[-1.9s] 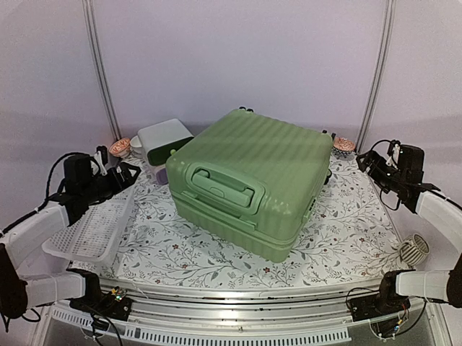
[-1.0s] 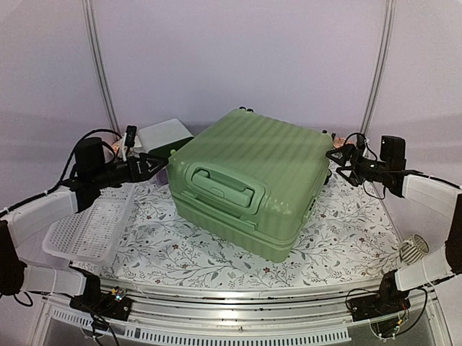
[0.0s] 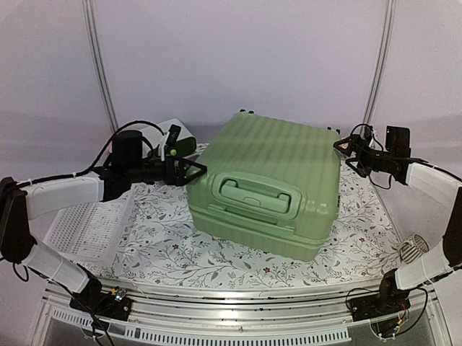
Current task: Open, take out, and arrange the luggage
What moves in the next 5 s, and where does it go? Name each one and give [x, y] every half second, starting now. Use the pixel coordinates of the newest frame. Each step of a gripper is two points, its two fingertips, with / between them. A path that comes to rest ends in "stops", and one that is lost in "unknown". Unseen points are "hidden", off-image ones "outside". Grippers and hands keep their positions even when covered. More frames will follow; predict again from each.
green hard-shell suitcase: [268, 183] [279, 184] [284, 185] [284, 185] [280, 180] stops
robot's left gripper: [196, 167]/[207, 170] [192, 159]/[205, 168] [180, 162]/[197, 170] [194, 172]/[206, 180] [198, 182]/[209, 189] [178, 181]/[189, 195] [166, 203]/[180, 218] [170, 207]/[184, 223] [191, 211]/[199, 227] [199, 209]/[206, 225] [205, 213]/[207, 219]
robot's right gripper: [334, 145]/[346, 161] [343, 147]/[359, 162] [351, 145]/[370, 160] [335, 147]/[349, 160] [321, 135]/[334, 147] [315, 125]/[335, 128] [298, 166]/[311, 151] [297, 193]/[298, 173] [293, 209]/[293, 191] [298, 208]/[299, 190] [297, 205]/[298, 191]

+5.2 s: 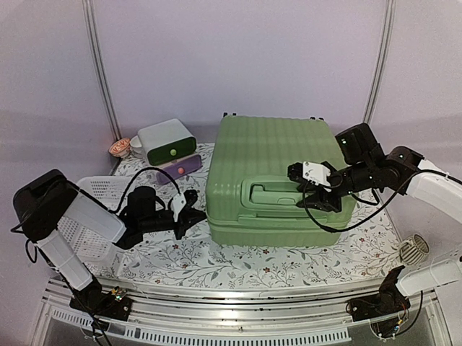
green hard-shell suitcase: [278, 179] [277, 179] [275, 179] [273, 180] [271, 180] [267, 176] stops
robot's left gripper: [207, 216]/[207, 216] [205, 222]/[205, 222] [206, 231]/[206, 231] [211, 240]/[211, 240] [227, 241]/[227, 241] [228, 226]/[228, 226] [233, 226]/[233, 226] [243, 225]/[243, 225] [242, 225]/[242, 225] [243, 225]/[243, 225] [250, 225]/[250, 225]
robot's right gripper: [297, 206]/[298, 191] [291, 207]/[292, 190] [277, 206]/[278, 191] [264, 209]/[266, 193] [259, 209]/[261, 193] [243, 195]/[248, 180] [241, 191]/[247, 176] [240, 186]/[247, 170] [296, 161]/[314, 148] [319, 168]/[343, 171] [317, 175]/[336, 180]

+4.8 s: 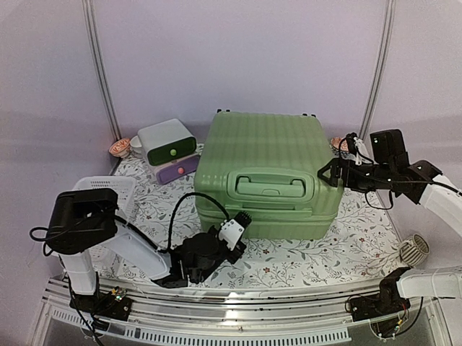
green hard-shell suitcase: [267, 173] [261, 173] [255, 173] stops
robot's left gripper: [245, 225]/[245, 225] [272, 226]/[272, 226] [305, 229]/[305, 229] [306, 224]/[317, 242] [286, 188]/[301, 214] [251, 199]/[261, 220] [243, 205]/[253, 225] [242, 205]/[252, 224] [239, 207]/[249, 227] [241, 204]/[249, 223] [243, 202]/[249, 214]
robot's right gripper: [318, 175]/[340, 180] [312, 176]/[332, 180] [301, 178]/[318, 181] [306, 181]/[325, 183] [322, 201]/[339, 198] [312, 233]/[322, 226] [302, 241]/[311, 234] [301, 236]/[309, 232] [304, 231]/[305, 231] [310, 231]/[310, 231] [317, 226]/[318, 226]

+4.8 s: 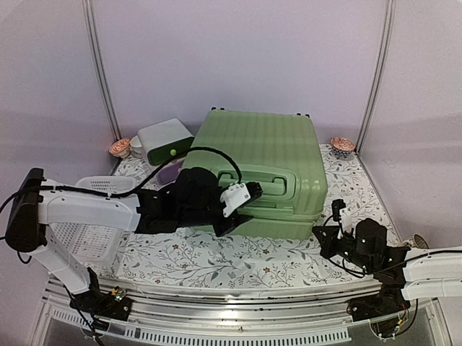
green hard-shell suitcase: [255, 172] [258, 170] [258, 168] [258, 168] [258, 168] [258, 168] [259, 168] [257, 169] [244, 173] [240, 174] [240, 174]
robot's left gripper: [244, 203]/[250, 217] [227, 198]/[233, 210] [216, 195]/[223, 204] [198, 189]/[208, 199] [158, 161]/[180, 164] [169, 151]/[186, 147] [194, 147]/[208, 143] [211, 135]/[225, 133] [178, 139]/[198, 139] [163, 171]/[180, 167] [167, 186]/[182, 178]
robot's right gripper: [315, 228]/[315, 228] [323, 221]/[323, 221] [326, 207]/[327, 207] [329, 201]/[335, 201] [339, 166]/[353, 170] [317, 144]/[328, 151] [310, 157]/[322, 163] [319, 174]/[329, 178] [276, 208]/[288, 203] [307, 149]/[321, 155] [319, 126]/[331, 142]

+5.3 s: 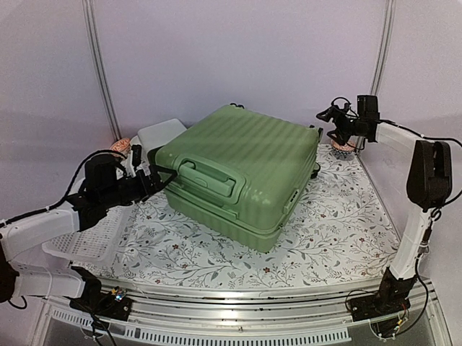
green hard-shell suitcase: [240, 174] [240, 174] [248, 175] [266, 177] [271, 176] [271, 176] [271, 176] [270, 174] [266, 165] [266, 159] [266, 158]
robot's left gripper: [163, 183]/[176, 173] [164, 184]/[176, 172] [170, 176]/[181, 165] [191, 154]/[202, 143] [189, 153]/[204, 148] [150, 172]/[168, 169] [177, 191]/[190, 194] [187, 194]/[200, 197] [184, 193]/[199, 195] [183, 194]/[199, 195] [184, 188]/[198, 190]
robot's right gripper: [317, 116]/[328, 133] [311, 124]/[317, 137] [326, 133]/[332, 144] [349, 150]/[364, 165] [354, 143]/[375, 153] [307, 168]/[323, 160] [281, 238]/[293, 221] [254, 230]/[265, 215] [235, 209]/[251, 200] [247, 183]/[268, 178] [263, 201]/[280, 194]

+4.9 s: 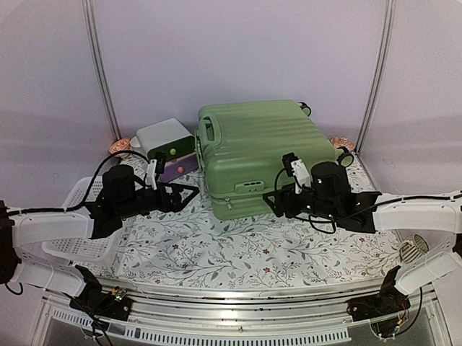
robot's left gripper: [184, 189]/[199, 191] [183, 187]/[198, 189] [179, 189]/[193, 191] [174, 188]/[190, 190] [174, 189]/[189, 192] [176, 192]/[191, 194] [177, 192]/[192, 194] [178, 191]/[192, 193] [181, 189]/[195, 191] [186, 182]/[201, 182] [196, 163]/[211, 162]
robot's right gripper: [263, 196]/[282, 189] [242, 224]/[257, 215] [227, 213]/[244, 206] [224, 210]/[234, 206] [231, 208]/[232, 208] [256, 206]/[257, 206] [311, 200]/[312, 200] [322, 197]/[329, 198] [310, 175]/[335, 174] [305, 129]/[329, 130] [315, 129]/[337, 135]

